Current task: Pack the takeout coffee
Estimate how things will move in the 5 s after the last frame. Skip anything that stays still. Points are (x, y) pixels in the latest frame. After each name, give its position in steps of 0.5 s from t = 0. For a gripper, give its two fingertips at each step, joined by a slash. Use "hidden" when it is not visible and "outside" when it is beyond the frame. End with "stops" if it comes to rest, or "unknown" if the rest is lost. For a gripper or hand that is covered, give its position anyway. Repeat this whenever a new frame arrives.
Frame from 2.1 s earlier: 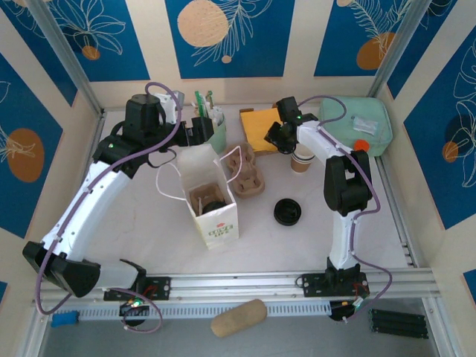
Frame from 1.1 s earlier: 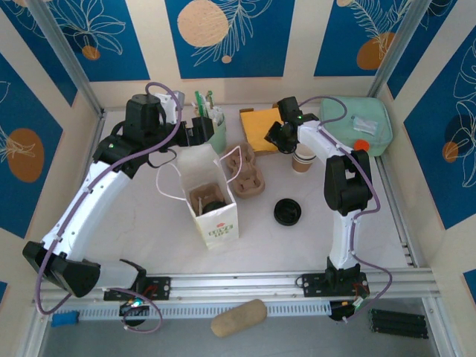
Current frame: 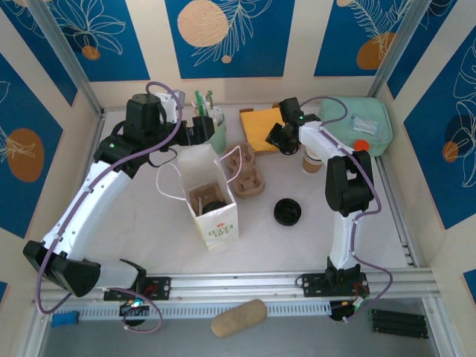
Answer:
robot's right gripper: (272, 143)/(279, 147) (271, 143)/(277, 147) (271, 144)/(276, 148) (274, 149)/(274, 149) (275, 143)/(275, 143) (275, 134)/(276, 134) (277, 131)/(277, 131) (278, 140)/(278, 140) (272, 149)/(283, 158) (272, 149)/(281, 158) (279, 148)/(279, 148)

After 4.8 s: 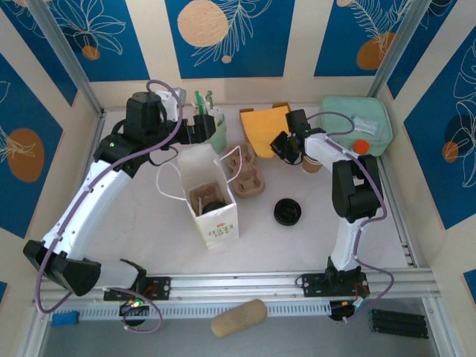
yellow napkin: (270, 132) (275, 124) (278, 108) (263, 93) (235, 106) (215, 135) (207, 158) (203, 174) (204, 183) (204, 192) (205, 197)
robot's left gripper: (190, 124)/(214, 123) (189, 122)/(213, 121) (183, 123)/(209, 122) (163, 124)/(192, 123) (138, 124)/(168, 118) (134, 124)/(164, 118) (135, 127)/(164, 121) (137, 129)/(165, 123) (138, 128)/(166, 122) (138, 128)/(167, 122) (123, 137)/(151, 130)
robot's right gripper: (277, 152)/(277, 152) (283, 124)/(283, 124) (285, 96)/(285, 96) (259, 86)/(259, 86) (223, 110)/(223, 110) (204, 146)/(204, 146) (201, 170)/(201, 170) (199, 181)/(200, 181) (197, 180)/(204, 176) (213, 156)/(224, 151) (279, 136)/(302, 139)

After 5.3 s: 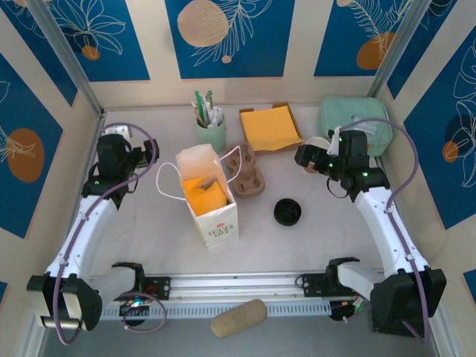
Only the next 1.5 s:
robot's left gripper: (121, 149)/(149, 143) (130, 172)/(157, 171) (138, 175)/(164, 175) (144, 167)/(169, 169)
robot's right gripper: (301, 154)/(325, 161) (312, 167)/(338, 173) (311, 170)/(336, 173) (302, 167)/(326, 166)

